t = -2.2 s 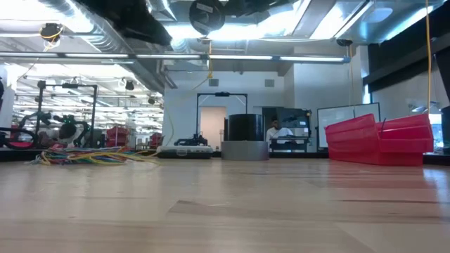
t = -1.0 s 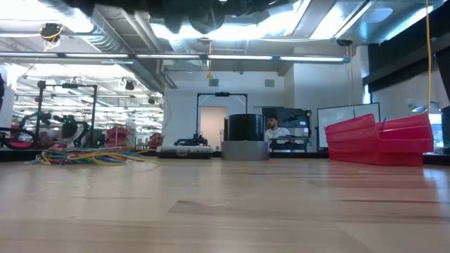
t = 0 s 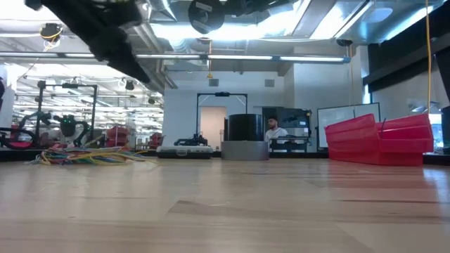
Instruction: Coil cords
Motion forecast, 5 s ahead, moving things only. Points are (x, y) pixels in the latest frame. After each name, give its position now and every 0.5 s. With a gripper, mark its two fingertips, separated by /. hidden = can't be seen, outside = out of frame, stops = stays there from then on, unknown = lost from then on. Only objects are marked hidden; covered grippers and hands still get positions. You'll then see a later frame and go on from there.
yellow cord: (124, 134) (127, 135) (129, 135) (131, 136) (131, 135) (127, 132) (125, 136) (129, 138) (133, 137) stops
robot's left gripper: (148, 81)/(148, 81) (159, 87)/(160, 88) (186, 62)/(189, 61) (197, 67)/(197, 66) (215, 18)/(215, 18) (166, 16)/(166, 16) (155, 75)/(155, 75) (177, 81)/(175, 79) (177, 56)/(180, 54) (203, 51)/(206, 47) (207, 64)/(210, 61)

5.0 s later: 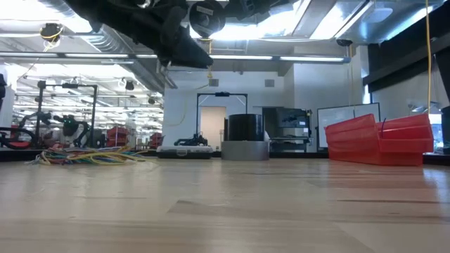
black cable spool: (207, 18) (207, 18) (207, 19) (205, 15) (200, 7) (204, 20) (208, 31) stops
yellow cord: (134, 139) (131, 135) (127, 130) (124, 132) (125, 137) (127, 132) (119, 132) (116, 133) (118, 134) (123, 137) (137, 141)
robot's left gripper: (207, 65)/(210, 62) (211, 58)/(211, 58) (205, 6)/(205, 6) (144, 41)/(144, 41) (182, 86)/(182, 86) outside (131, 8)/(131, 8) (114, 26)/(114, 27) (131, 33)/(131, 33) (143, 66)/(145, 69) (197, 51)/(197, 50)
robot's right gripper: (222, 16)/(223, 16) (222, 16)/(223, 16) (222, 16)/(223, 16) (223, 17)/(223, 17) (215, 3)/(215, 3) (219, 18)/(219, 18) (223, 28)/(223, 28) stops

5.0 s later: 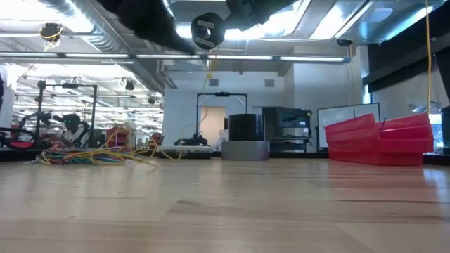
black cable spool: (208, 31) (208, 30) (207, 29) (208, 30) (206, 27) (201, 14) (209, 36) (217, 47) (209, 32) (211, 34) (212, 35)
yellow cord: (136, 141) (138, 143) (138, 142) (134, 138) (129, 136) (131, 140) (129, 136) (126, 137) (126, 139) (128, 139) (133, 139)
robot's left gripper: (194, 54)/(192, 53) (207, 57)/(210, 53) (216, 66)/(217, 65) (224, 28)/(224, 27) (154, 43)/(154, 43) (190, 75)/(190, 75) outside (137, 56)/(137, 56) (176, 94)/(176, 94) (178, 91)/(176, 93) (152, 59)/(150, 58)
robot's right gripper: (223, 28)/(223, 28) (223, 26)/(223, 26) (222, 26)/(222, 26) (222, 26)/(222, 26) (223, 28)/(223, 28) (216, 14)/(216, 14) (220, 32)/(221, 32) (232, 48)/(232, 47) (222, 25)/(222, 25) (225, 29)/(226, 29) (227, 32)/(227, 32)

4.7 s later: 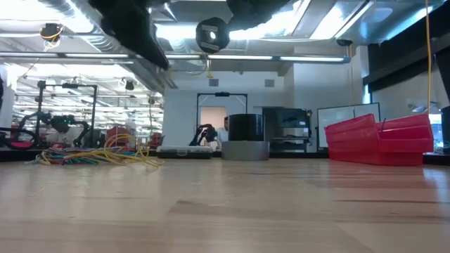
black cable spool: (212, 35) (212, 35) (210, 33) (209, 33) (205, 31) (200, 31) (209, 41) (204, 19) (199, 8) (212, 29) (221, 42)
robot's left gripper: (168, 67)/(167, 67) (174, 33)/(175, 28) (196, 59)/(199, 52) (202, 65)/(205, 58) (207, 67)/(208, 67) (220, 33)/(220, 33) (177, 2)/(177, 2) (153, 60)/(153, 60) (218, 75)/(219, 75) (218, 18)/(218, 18) (141, 51)/(141, 51)
robot's right gripper: (227, 30)/(227, 30) (226, 30)/(226, 30) (224, 29)/(224, 29) (224, 30)/(225, 30) (223, 29)/(224, 29) (212, 31)/(212, 31) (227, 50)/(227, 50) (217, 19)/(217, 19) (218, 14)/(218, 13) (227, 36)/(227, 36) (239, 44)/(239, 44)

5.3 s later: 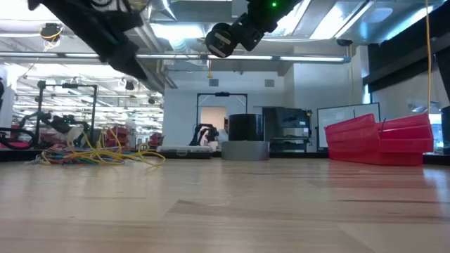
black cable spool: (221, 41) (221, 41) (216, 38) (212, 35) (208, 31) (205, 26) (210, 35) (206, 27) (198, 23) (195, 18) (205, 37)
robot's left gripper: (145, 77)/(146, 78) (144, 73)/(145, 71) (190, 51)/(193, 47) (196, 53)/(199, 49) (195, 57)/(195, 56) (210, 64)/(210, 64) outside (160, 44)/(160, 44) (168, 78)/(168, 78) (204, 84)/(204, 84) (204, 4)/(204, 3)
robot's right gripper: (238, 41)/(238, 41) (238, 42)/(238, 42) (231, 40)/(231, 40) (225, 37)/(225, 37) (225, 36)/(225, 36) (222, 31)/(222, 31) (226, 39)/(226, 39) (222, 30)/(222, 30) (218, 27)/(218, 27) (212, 17)/(212, 17) (223, 37)/(223, 37)

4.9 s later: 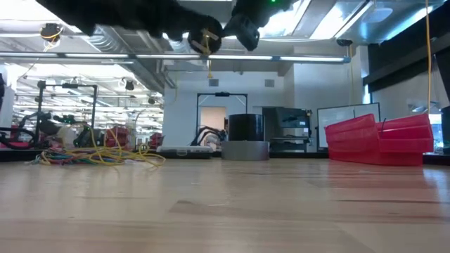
black cable spool: (205, 36) (207, 41) (221, 72) (226, 131) (216, 147) (212, 152) (210, 155) stops
robot's left gripper: (211, 23)/(211, 23) outside (142, 57)/(142, 57) (144, 67)/(146, 67) (144, 67)/(146, 68) (144, 67)/(146, 68) (148, 61)/(150, 63) (148, 61)/(150, 62) (143, 69)/(145, 70) (130, 64)/(127, 58) (119, 72)/(113, 65)
robot's right gripper: (222, 34)/(222, 34) (225, 41)/(225, 40) (233, 60)/(233, 60) (243, 117)/(243, 117) (235, 139)/(235, 137) (233, 146)/(231, 139) (256, 96)/(253, 89) (312, 58)/(311, 60) (341, 62)/(340, 63) (343, 70)/(342, 71) (346, 81)/(345, 82)

